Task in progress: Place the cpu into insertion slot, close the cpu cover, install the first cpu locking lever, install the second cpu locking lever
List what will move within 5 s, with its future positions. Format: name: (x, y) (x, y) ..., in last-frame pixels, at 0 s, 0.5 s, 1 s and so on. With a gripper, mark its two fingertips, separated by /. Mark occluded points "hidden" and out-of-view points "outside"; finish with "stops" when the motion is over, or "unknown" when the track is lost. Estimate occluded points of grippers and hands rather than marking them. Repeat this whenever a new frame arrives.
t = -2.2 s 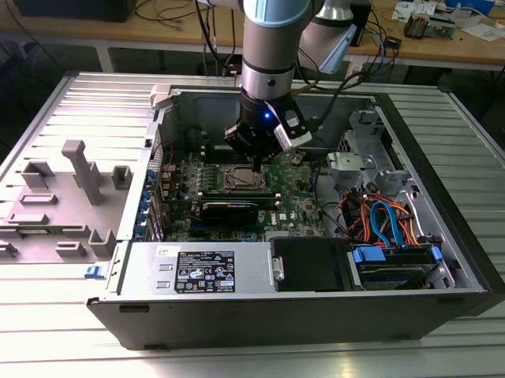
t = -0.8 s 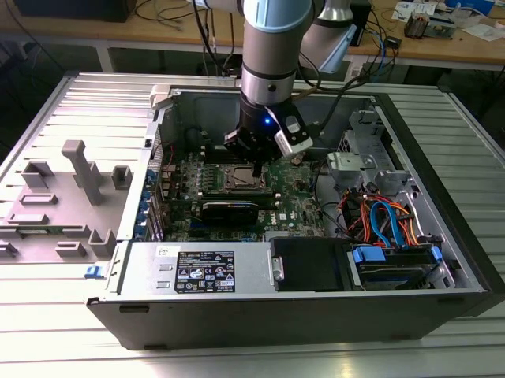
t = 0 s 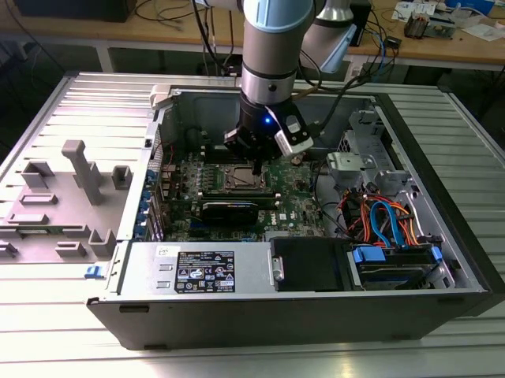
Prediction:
gripper: (257, 171)/(257, 171) (255, 174)/(255, 175) (254, 178)/(254, 178) (253, 182)/(252, 182) (247, 184)/(247, 184) (235, 189)/(235, 190) (235, 190)/(235, 190) (235, 190)/(234, 190) (234, 190)/(234, 190) (232, 190)/(231, 190) (227, 191)/(226, 191)

